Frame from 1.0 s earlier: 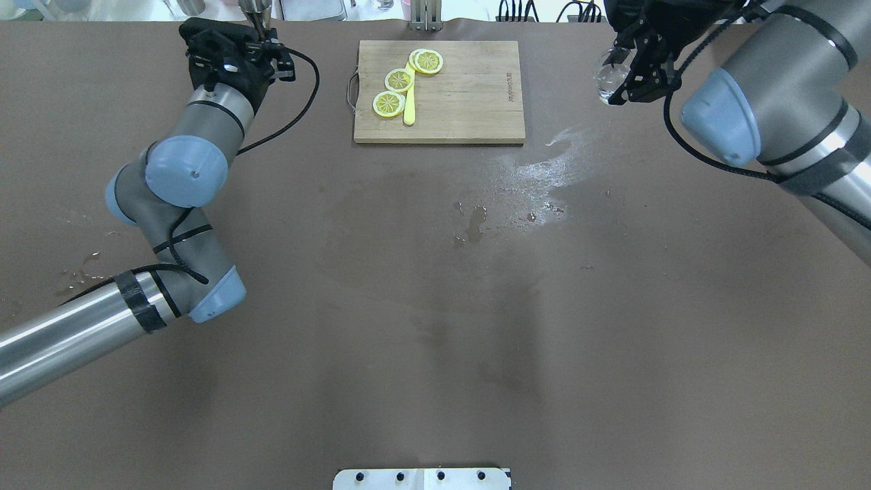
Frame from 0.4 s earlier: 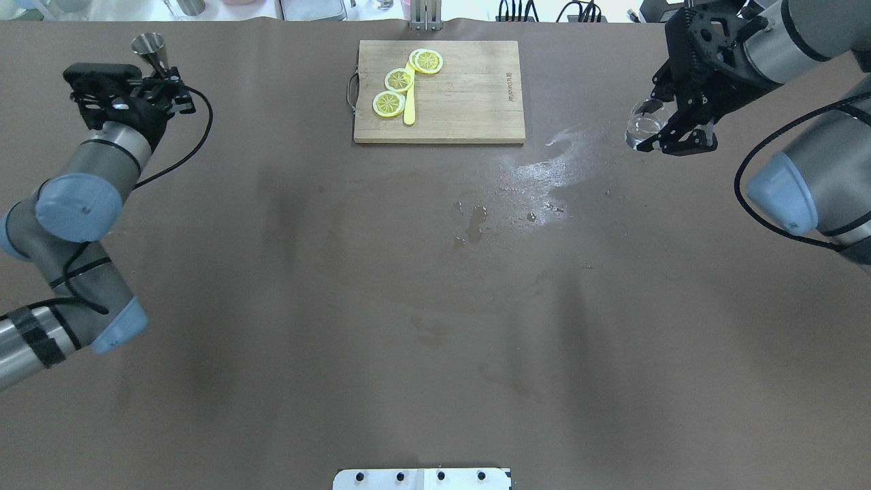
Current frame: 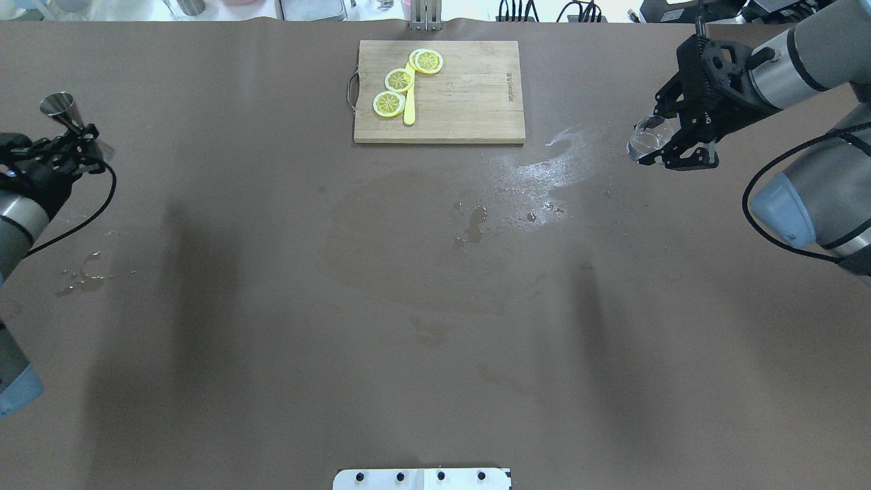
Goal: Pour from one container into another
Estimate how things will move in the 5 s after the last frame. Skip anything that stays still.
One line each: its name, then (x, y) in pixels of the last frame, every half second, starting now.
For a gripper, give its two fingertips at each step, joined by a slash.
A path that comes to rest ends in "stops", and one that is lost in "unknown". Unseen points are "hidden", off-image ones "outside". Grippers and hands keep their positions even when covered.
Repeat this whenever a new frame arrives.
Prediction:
steel jigger: (79, 128) (37, 226) (28, 254) (33, 269) (40, 277) stops
small clear glass cup: (651, 140) (668, 170) (668, 199) (661, 213) (655, 222) (645, 236) (639, 238) (634, 241) stops
robot's left gripper: (78, 132)/(89, 133) (37, 226)/(49, 227) (30, 249)/(42, 250) (35, 263)/(47, 263) (41, 271)/(53, 271) (23, 275)/(66, 274) outside/(44, 271) outside/(32, 257) outside/(49, 220) outside/(49, 152) outside
robot's right gripper: (642, 163)/(638, 134) (659, 191)/(654, 163) (661, 215)/(655, 189) (656, 227)/(650, 203) (653, 235)/(646, 211) (644, 248)/(637, 224) (639, 252)/(632, 228) (634, 259)/(626, 230) (637, 270)/(625, 225) (630, 266)/(618, 221) (614, 248)/(605, 203)

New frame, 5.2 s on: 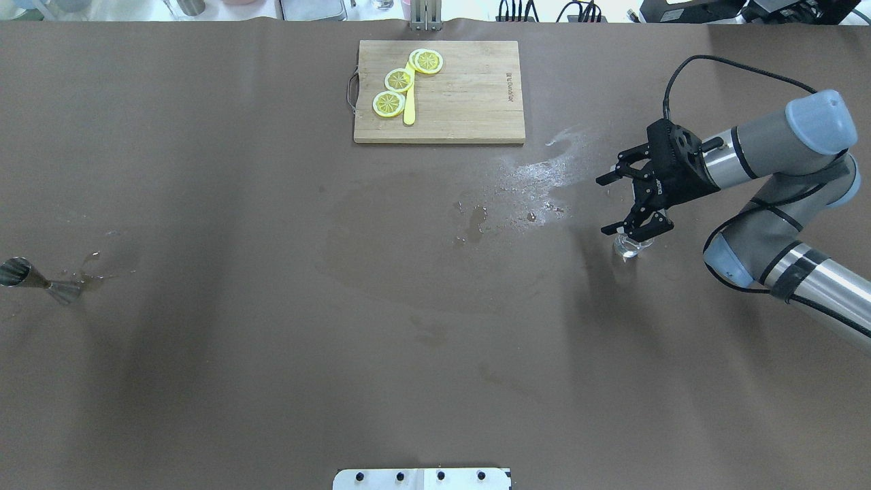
robot's right gripper: (603, 231)/(598, 186) (593, 158)/(602, 117) (618, 84)/(647, 51) (676, 65)/(718, 45) (729, 98)/(780, 88) (777, 135)/(829, 129) (850, 153)/outside outside outside outside outside

